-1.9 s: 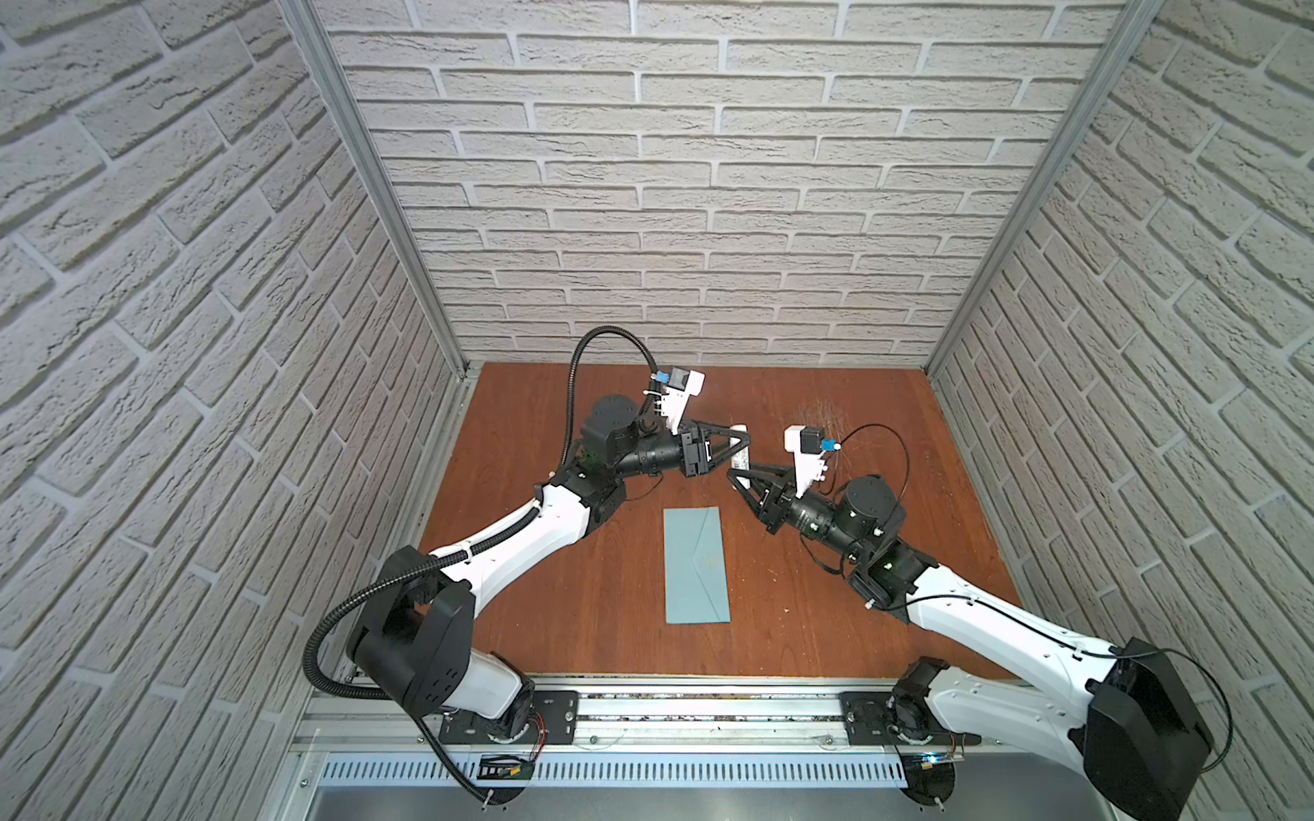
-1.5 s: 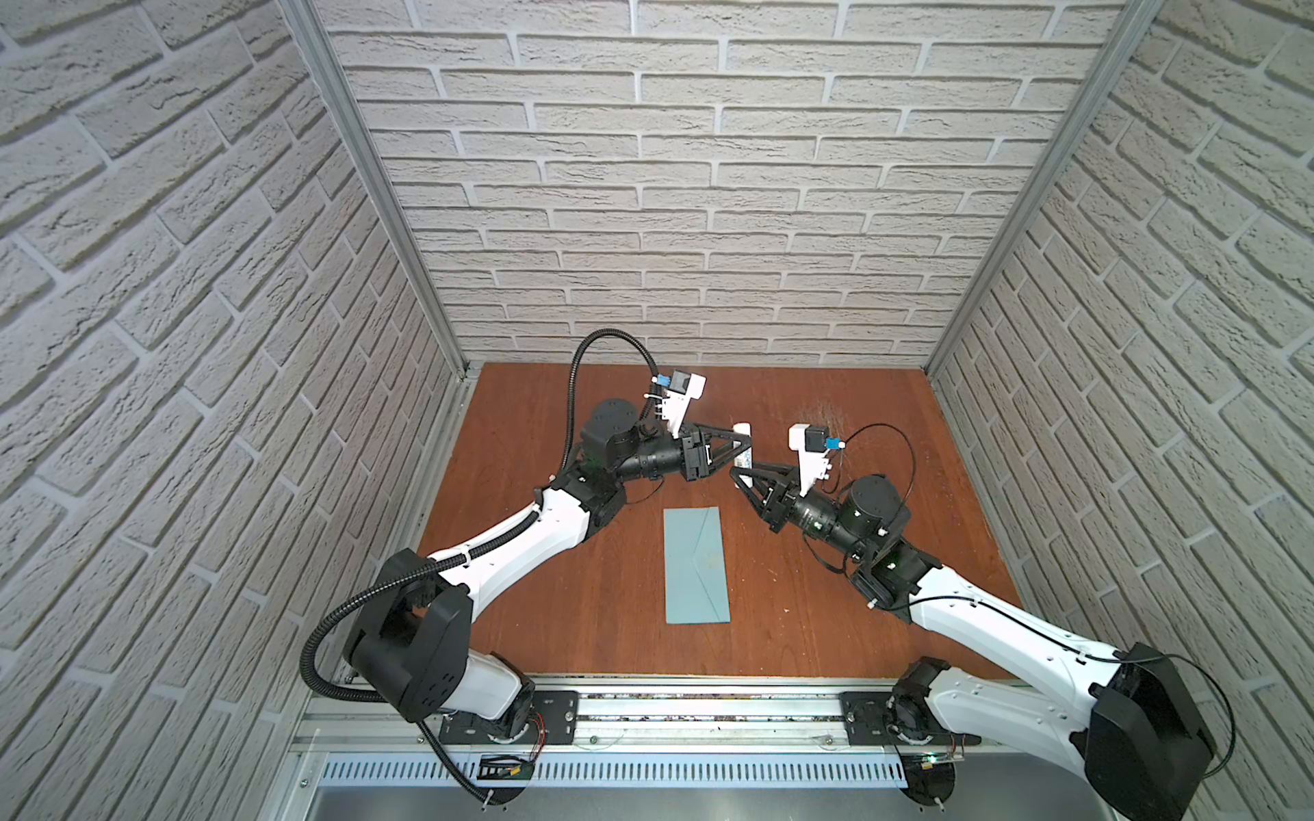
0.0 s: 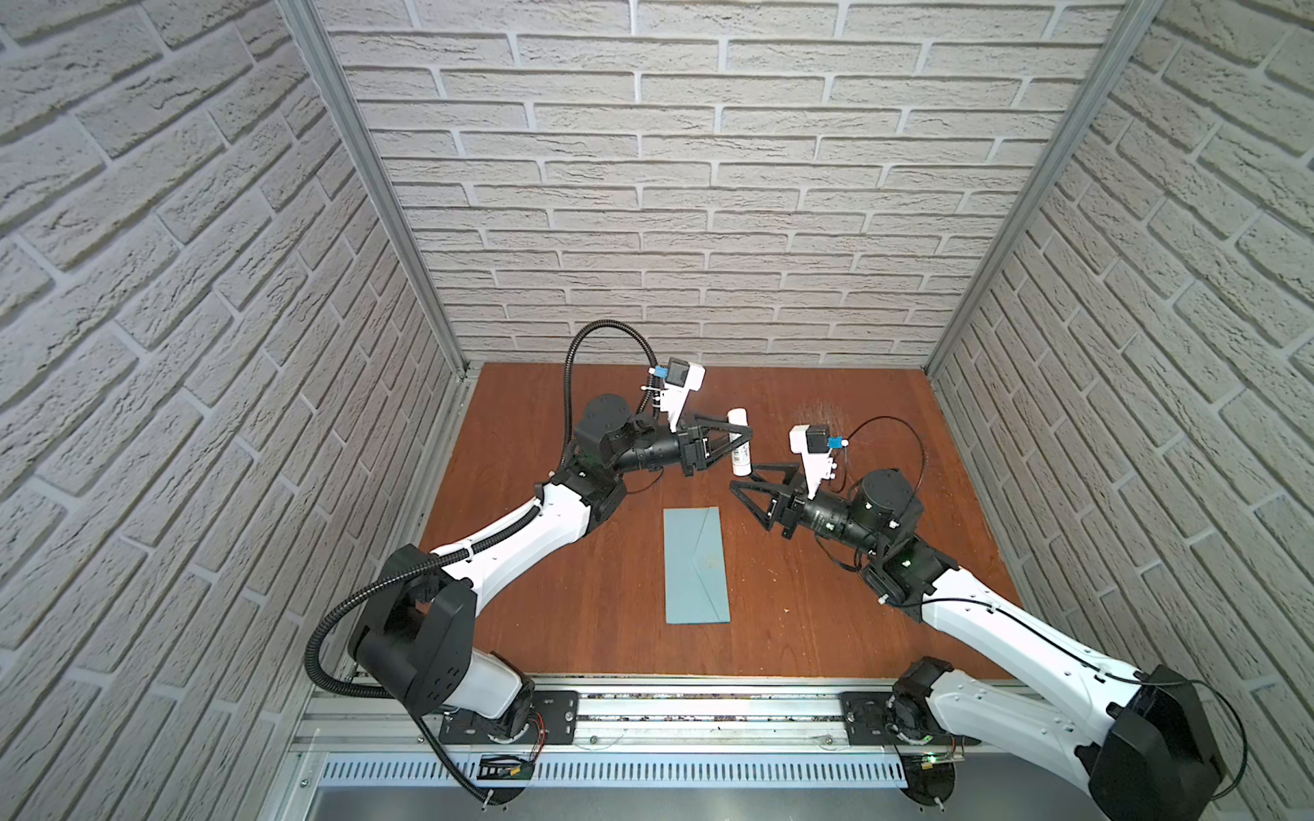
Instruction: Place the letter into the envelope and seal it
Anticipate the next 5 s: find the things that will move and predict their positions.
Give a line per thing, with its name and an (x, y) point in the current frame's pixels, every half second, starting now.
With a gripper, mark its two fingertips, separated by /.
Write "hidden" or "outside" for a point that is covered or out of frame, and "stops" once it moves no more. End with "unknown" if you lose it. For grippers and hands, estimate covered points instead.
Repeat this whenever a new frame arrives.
white glue stick: (739, 441) (742, 443) (745, 441) (750, 441) (738, 434) (720, 425) (710, 421) (719, 430) (723, 432) (730, 430) (740, 426)
left gripper: (751, 431)/(743, 425) (753, 433)/(745, 427) (756, 433)/(747, 427) (764, 433)/(753, 427) (751, 424)/(738, 420) (732, 414)/(719, 411) (722, 412)/(712, 408) (730, 421)/(720, 418) (734, 425)/(725, 420) (742, 423)/(731, 418) (753, 420)/(739, 415)
right gripper: (729, 484)/(751, 468) (732, 478)/(751, 467) (736, 474)/(751, 468) (740, 473)/(756, 468) (731, 472)/(758, 469) (725, 473)/(761, 469) (736, 475)/(763, 459) (716, 473)/(736, 454) (716, 470)/(734, 453) (721, 464)/(738, 452) (730, 456)/(747, 449)

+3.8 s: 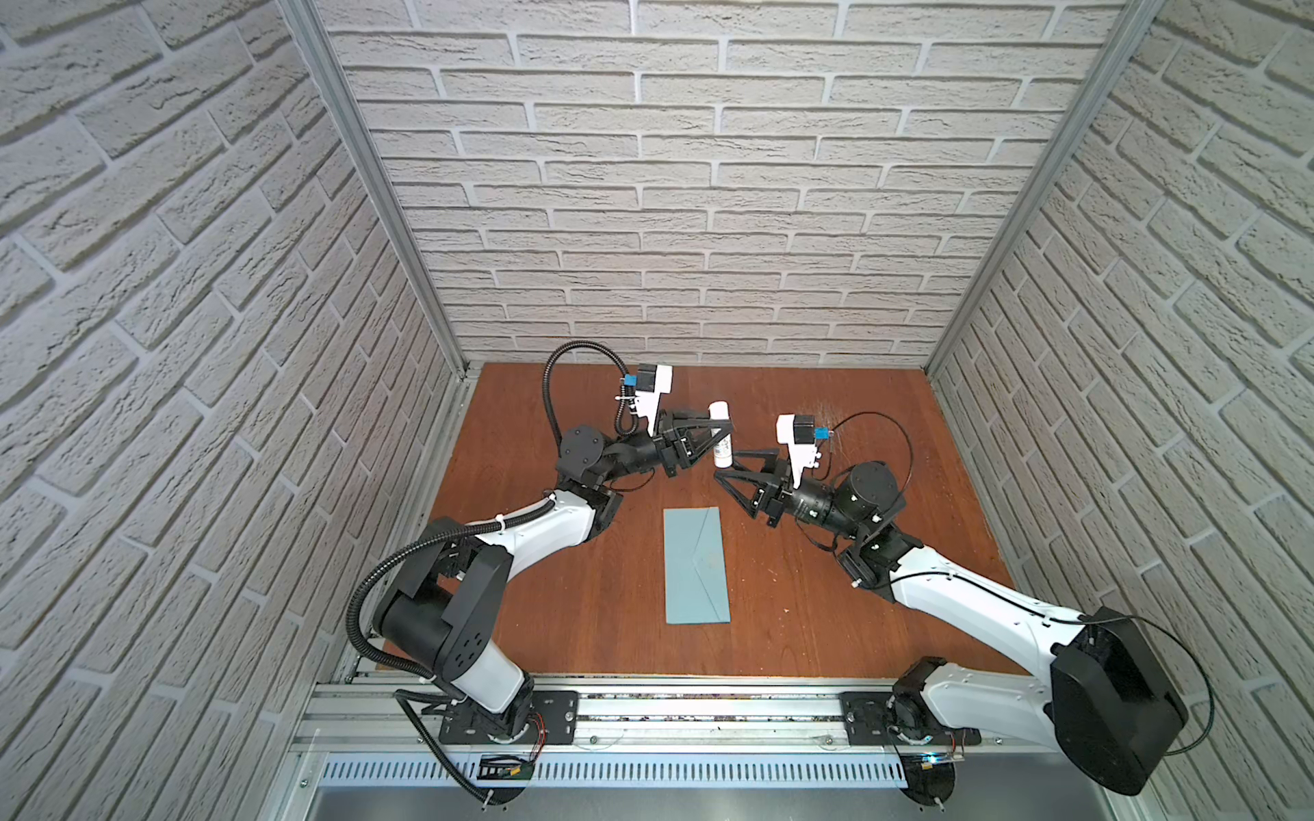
white glue stick: (721, 433) (728, 431) (735, 429) (749, 421) (735, 419) (714, 415) (715, 424) (719, 426) (721, 423) (736, 423) (740, 415)
left gripper: (731, 425)/(723, 421) (739, 424)/(729, 419) (747, 423)/(735, 417) (764, 415)/(747, 410) (747, 410)/(733, 408) (726, 406)/(715, 402) (726, 415)/(717, 411) (729, 418)/(719, 414) (732, 417)/(723, 413) (747, 417)/(734, 413) (753, 409)/(737, 406)
right gripper: (714, 472)/(733, 454) (720, 466)/(737, 453) (725, 460)/(741, 452) (741, 449)/(758, 445) (727, 466)/(760, 458) (741, 461)/(767, 440) (721, 467)/(736, 445) (715, 462)/(731, 445) (719, 455)/(731, 444) (729, 453)/(744, 445) (734, 446)/(750, 441)

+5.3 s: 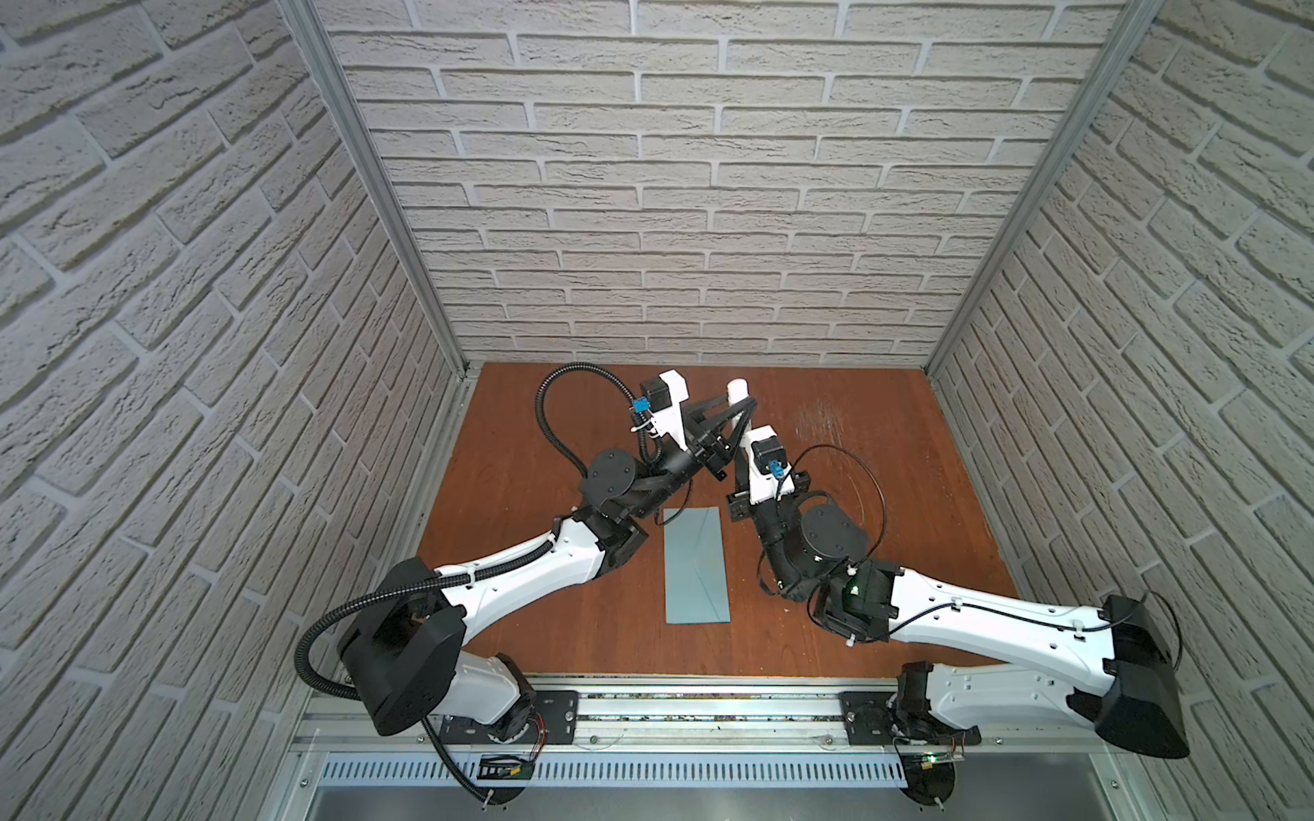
left gripper: (753, 402)/(735, 400) (743, 408)/(729, 404) (736, 410)/(725, 406) (737, 419)/(727, 414) (741, 419)/(731, 413) (758, 421)/(745, 415) (773, 420)/(755, 414) (766, 413)/(748, 411) (731, 395)/(716, 393) (730, 400)/(718, 397) (737, 408)/(726, 403)
right gripper: (735, 441)/(751, 437) (727, 470)/(756, 454) (730, 459)/(750, 441) (717, 465)/(735, 445) (720, 457)/(737, 446) (733, 456)/(752, 450) (748, 455)/(765, 451) (742, 454)/(760, 450) (731, 476)/(760, 454) (725, 472)/(747, 448) (721, 463)/(739, 441)

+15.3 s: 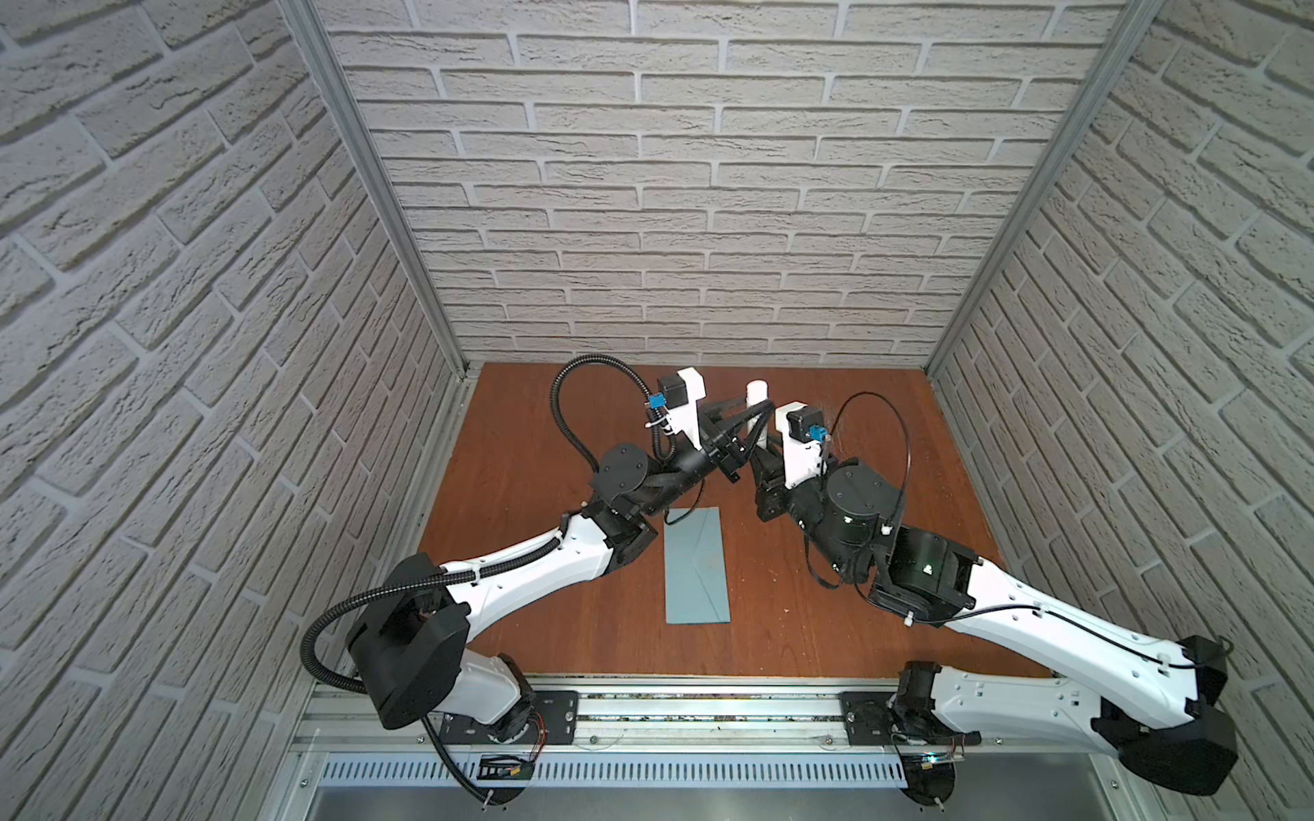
white glue stick: (758, 410) (745, 408) (712, 392) (723, 406) (729, 411) (735, 415) (738, 417) (741, 417) (743, 418) (743, 419) (751, 425)
left gripper: (772, 404)/(753, 402) (760, 398)/(743, 396) (725, 382)/(712, 380) (735, 396)/(723, 392) (741, 400)/(729, 396) (747, 405)/(737, 401) (751, 406)/(739, 402) (753, 408)/(741, 404) (753, 410)/(743, 404) (755, 412)/(743, 406) (766, 419)/(751, 413)
right gripper: (749, 439)/(768, 435) (739, 454)/(772, 443) (747, 458)/(774, 437) (731, 460)/(747, 433) (728, 458)/(746, 435) (726, 456)/(746, 437) (725, 457)/(747, 437) (728, 455)/(747, 437) (731, 452)/(749, 439) (727, 452)/(749, 441) (737, 456)/(758, 447)

